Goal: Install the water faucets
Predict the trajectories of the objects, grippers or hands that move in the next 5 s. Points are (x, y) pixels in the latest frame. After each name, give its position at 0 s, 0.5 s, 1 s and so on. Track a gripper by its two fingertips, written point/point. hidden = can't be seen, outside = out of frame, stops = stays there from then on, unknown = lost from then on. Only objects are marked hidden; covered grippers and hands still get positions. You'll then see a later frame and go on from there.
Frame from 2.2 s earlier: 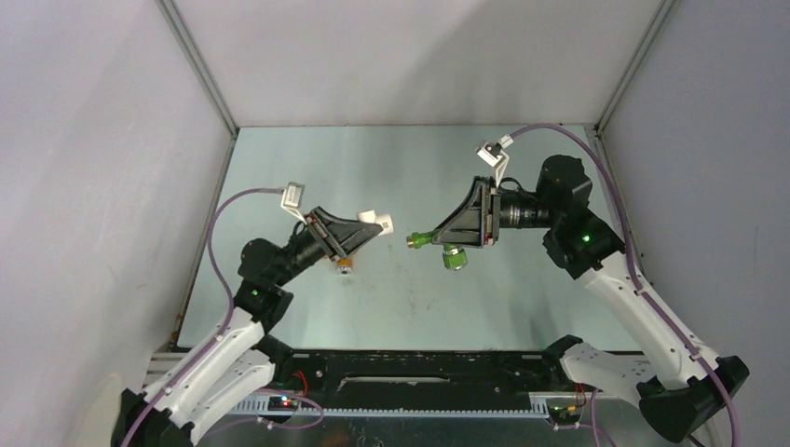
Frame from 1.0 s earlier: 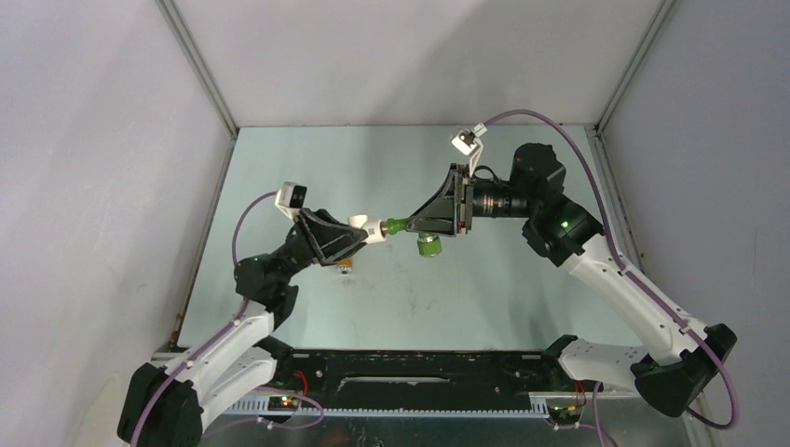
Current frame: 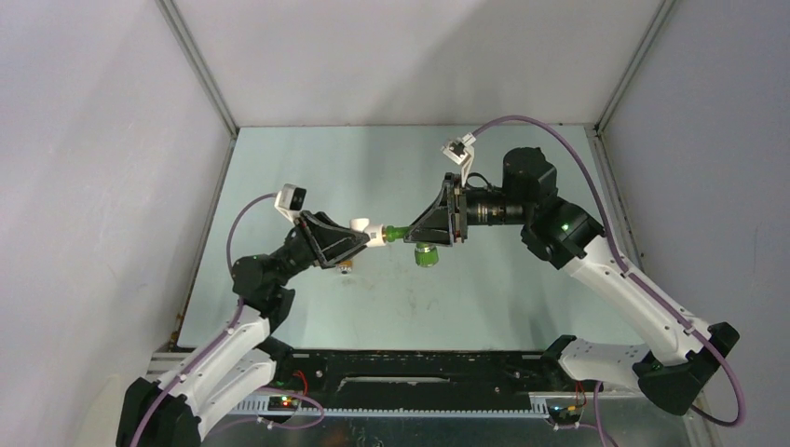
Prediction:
green faucet: (417, 241) (416, 240) (415, 239) (413, 238) (413, 240) (413, 242) (411, 242) (423, 238) (436, 238) (445, 241) (445, 238)
white elbow pipe fitting: (368, 233) (367, 233) (365, 233) (363, 233) (364, 241) (364, 250) (361, 251) (375, 244) (389, 245) (398, 251) (397, 247)
robot's left gripper: (375, 236)/(370, 235) (374, 231)/(369, 231) (371, 232)/(368, 234) (371, 233)/(370, 238) (368, 237)/(371, 250) (368, 241)/(372, 257) (364, 239)/(367, 251) (338, 220)/(359, 261) (314, 219)/(352, 231) (379, 234)/(385, 218) (399, 244)/(393, 228)
robot's right gripper: (403, 236)/(405, 231) (401, 239)/(403, 238) (399, 226)/(401, 227) (400, 228)/(402, 230) (398, 230)/(400, 233) (397, 231)/(399, 235) (395, 229)/(397, 233) (402, 227)/(404, 231) (431, 229)/(433, 230) stops

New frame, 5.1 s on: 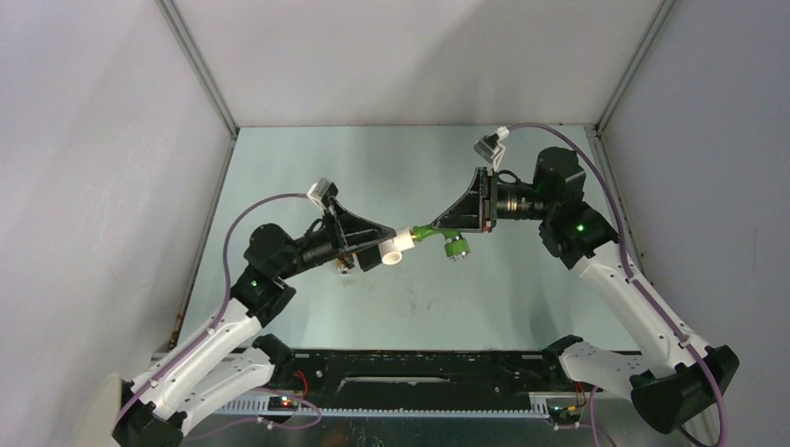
green faucet: (444, 237) (447, 233) (444, 235) (444, 238) (444, 238) (447, 233) (454, 230) (457, 230) (458, 231) (458, 234) (463, 247)
white elbow pipe fitting: (396, 246) (400, 243) (397, 236) (395, 237) (394, 234) (397, 226) (404, 224) (408, 225) (410, 226) (411, 226) (417, 249)
robot's left gripper: (401, 246)/(395, 231) (403, 243)/(403, 239) (398, 234)/(400, 236) (395, 230)/(398, 240) (399, 230)/(399, 236) (393, 216)/(389, 240) (332, 203)/(370, 241) (371, 220)/(378, 209) (415, 223)/(412, 215) (413, 219)/(416, 220) (419, 244)/(421, 258)
robot's right gripper: (432, 223)/(433, 224) (433, 220)/(434, 221) (432, 221)/(433, 222) (429, 223)/(430, 225) (431, 224)/(431, 227) (431, 220)/(432, 223) (441, 214)/(443, 217) (445, 218)/(446, 220) (446, 217)/(446, 219) (447, 219)/(447, 220) (451, 231)/(450, 233)

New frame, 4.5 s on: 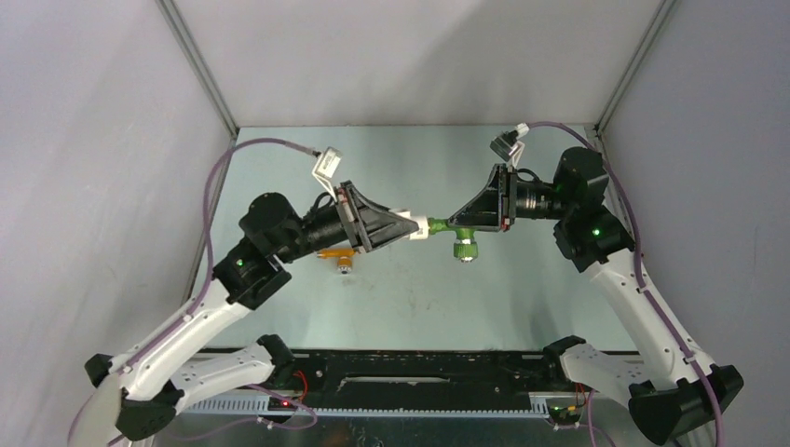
white elbow pipe fitting: (411, 226) (417, 249) (417, 234) (416, 231) (423, 238) (423, 232) (423, 234) (423, 235) (421, 229) (418, 222) (414, 215)
robot's left gripper: (413, 220)/(416, 223) (419, 245)/(420, 258) (414, 231)/(412, 237) (384, 227)/(396, 267) (359, 178)/(385, 199) (425, 228)/(426, 222) (435, 231)/(435, 230) (425, 233)/(430, 243) (421, 225)/(422, 235) (415, 214)/(412, 220) (395, 200)/(393, 227)
robot's right gripper: (447, 220)/(447, 221) (450, 231)/(449, 233) (449, 219)/(449, 222) (453, 214)/(454, 217) (459, 220)/(460, 221) (461, 213)/(460, 214) (464, 209)/(463, 210) (460, 217)/(460, 218) (457, 221)/(457, 223) (453, 220)/(453, 222) (450, 214)/(451, 217)

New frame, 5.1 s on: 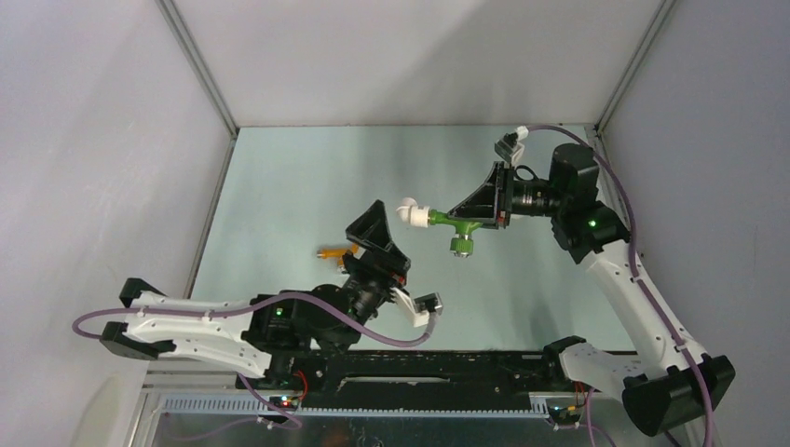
green faucet: (457, 228) (457, 254) (462, 272) (469, 275) stops
white elbow pipe fitting: (412, 214) (425, 246) (434, 265) stops
white elbow pipe fitting: hidden hidden hidden (512, 211) (509, 212) (501, 213) (430, 246) (381, 270) (378, 275) stops
robot's left gripper: (382, 204)/(384, 232) (366, 214)/(393, 252) (365, 218)/(402, 252) (360, 217)/(398, 249) (350, 218)/(389, 248) (345, 219)/(385, 246) (336, 228)/(376, 238) (329, 253)/(362, 248) (356, 270)/(387, 270) (362, 258)/(385, 275) (370, 265)/(387, 279)
robot's right gripper: (448, 214)/(449, 216) (443, 244)/(446, 246) (456, 262)/(465, 268) (488, 223)/(518, 231) (501, 214)/(531, 220) (491, 215)/(510, 218) (398, 227)/(414, 217) (396, 283)/(416, 265) (403, 266)/(424, 259) (453, 264)/(478, 260) (467, 274)/(491, 272)

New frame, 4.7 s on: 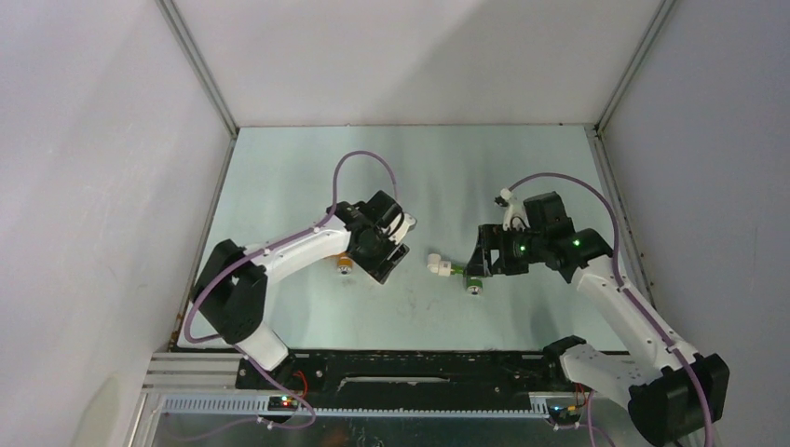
white elbow pipe fitting: (375, 275) (375, 275) hidden hidden (331, 262) (338, 256) (317, 270) (323, 262) (326, 257) (326, 242) (354, 244)
orange faucet: (341, 257) (341, 257) (341, 257) (341, 256) (346, 253) (353, 246) (353, 246) (355, 245) (357, 247) (385, 243) (433, 251)
robot's left gripper: (364, 265)/(383, 280) (372, 272)/(384, 283) (365, 257)/(374, 261) (317, 258)/(327, 259) (332, 264)/(342, 265) (336, 248)/(346, 249) (316, 273)/(326, 270) (323, 265)/(332, 262) (326, 260)/(335, 256) (326, 247)/(335, 244) (356, 246)/(360, 246)
robot's right gripper: (465, 272)/(489, 270) (468, 274)/(491, 272) (459, 273)/(482, 272) (442, 275)/(465, 275) (427, 263)/(447, 268) (395, 237)/(412, 246) (362, 221)/(377, 229) (351, 237)/(363, 246) (352, 246)/(355, 249) (375, 242)/(379, 244) (422, 246)/(424, 242)

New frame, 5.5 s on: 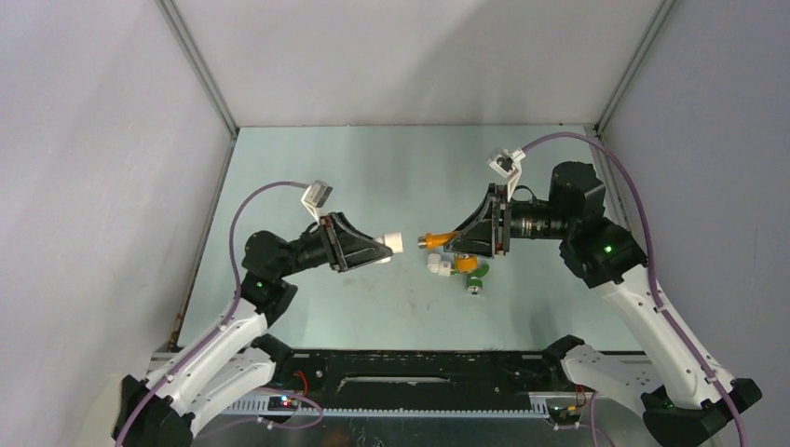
orange faucet: (454, 246) (444, 237) (439, 238) (442, 244) (445, 247) (448, 247) stops
robot's left gripper: (393, 249)/(392, 249) (397, 242)/(393, 244) (396, 238)/(392, 240) (401, 246)/(398, 249) (403, 250)/(401, 253) (406, 251)/(404, 256) (405, 251)/(405, 258) (408, 262)/(408, 269) (406, 258)/(408, 266) (403, 254)/(405, 266) (404, 248)/(405, 261)
robot's right gripper: (445, 243)/(446, 238) (430, 233)/(431, 228) (427, 236)/(428, 232) (430, 246)/(431, 242) (433, 246)/(433, 243) stops

